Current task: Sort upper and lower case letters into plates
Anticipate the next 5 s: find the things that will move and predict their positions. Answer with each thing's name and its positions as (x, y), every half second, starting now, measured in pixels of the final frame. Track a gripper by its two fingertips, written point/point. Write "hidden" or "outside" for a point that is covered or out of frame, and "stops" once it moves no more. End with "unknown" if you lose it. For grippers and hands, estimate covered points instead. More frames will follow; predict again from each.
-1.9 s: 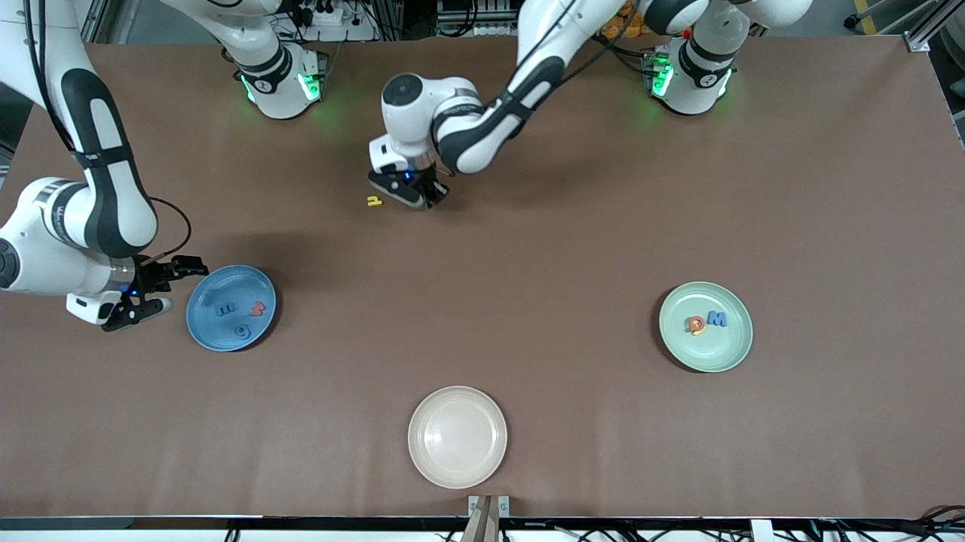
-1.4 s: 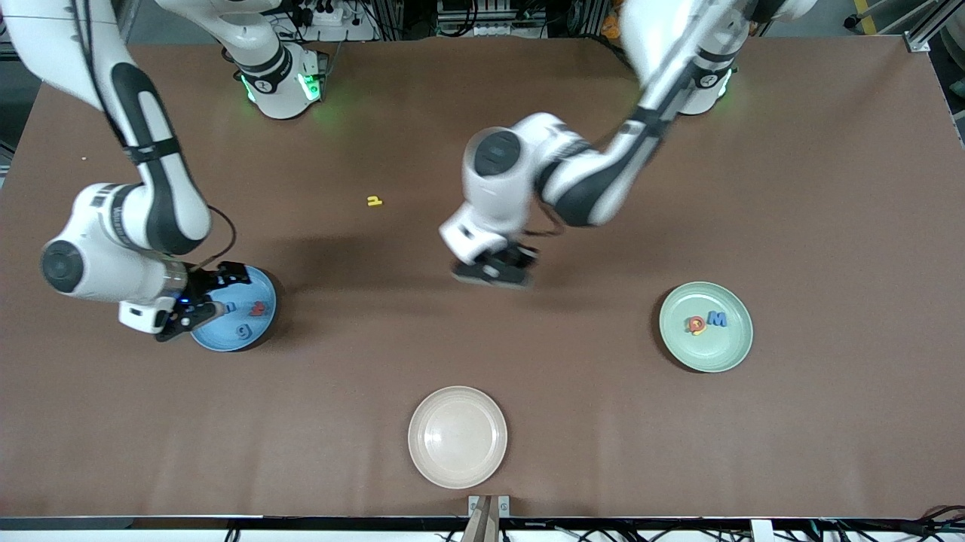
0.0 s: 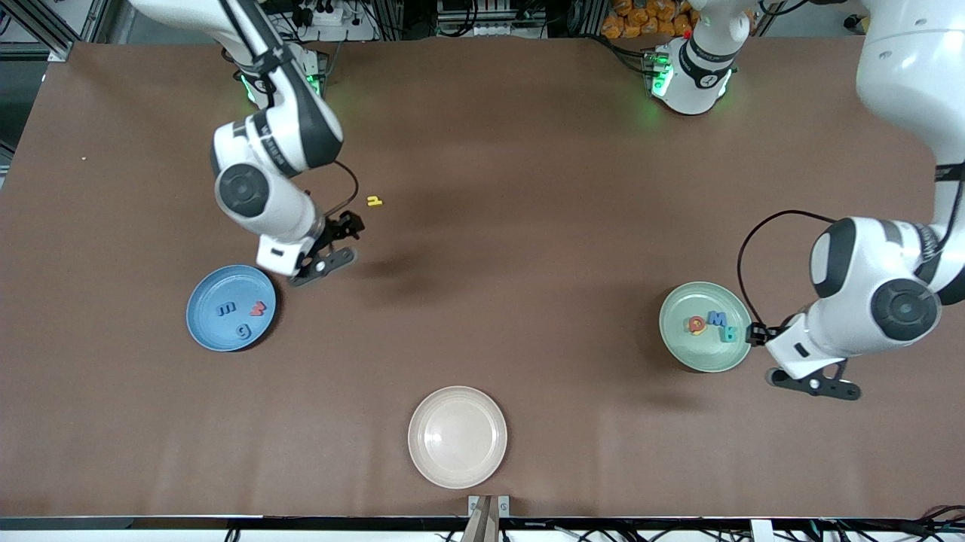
robot's left gripper: (756, 343)/(789, 349) (794, 333)/(857, 340) (837, 258)/(909, 262) (890, 203)/outside (897, 200)/outside (890, 202)/(963, 199) (888, 199)/(961, 194) (887, 196)/(959, 191) stops
robot's right gripper: (316, 253)/(354, 235) (353, 226)/(381, 197) (341, 236)/(357, 201) (367, 220)/(376, 185) (365, 220)/(370, 186) (368, 226)/(368, 192) (378, 224)/(375, 191) (379, 221)/(376, 190) (378, 226)/(374, 195) (377, 228)/(373, 197) (376, 221)/(374, 209)

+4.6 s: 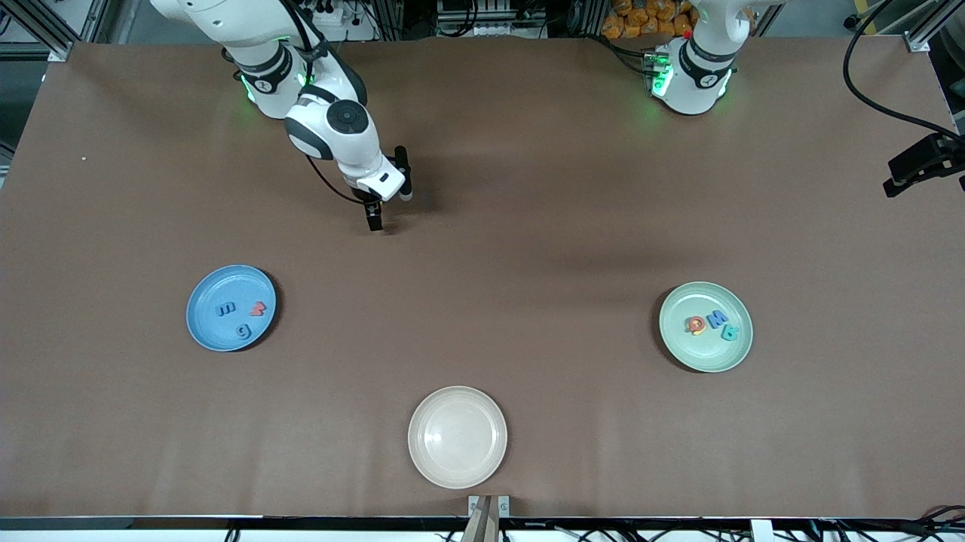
yellow letter: hidden (374, 219) (347, 246) (305, 276) (241, 301) (216, 310) (226, 319) stops
robot's left gripper: (889, 192)/(960, 187) (889, 192)/(960, 186) (888, 192)/(959, 186) (887, 193)/(957, 187) (884, 190)/(955, 185) (886, 189)/(957, 184) (850, 188)/(921, 187) (832, 187)/(902, 185) stops
robot's right gripper: (377, 228)/(373, 197) (376, 220)/(374, 211) (361, 239)/(361, 230) (310, 281)/(314, 272) (228, 308)/(237, 300) (193, 312)/(218, 294) (167, 314)/(213, 296) (144, 296)/(195, 285) (93, 269)/(151, 262) (44, 231)/(105, 227) (25, 207)/(91, 206)

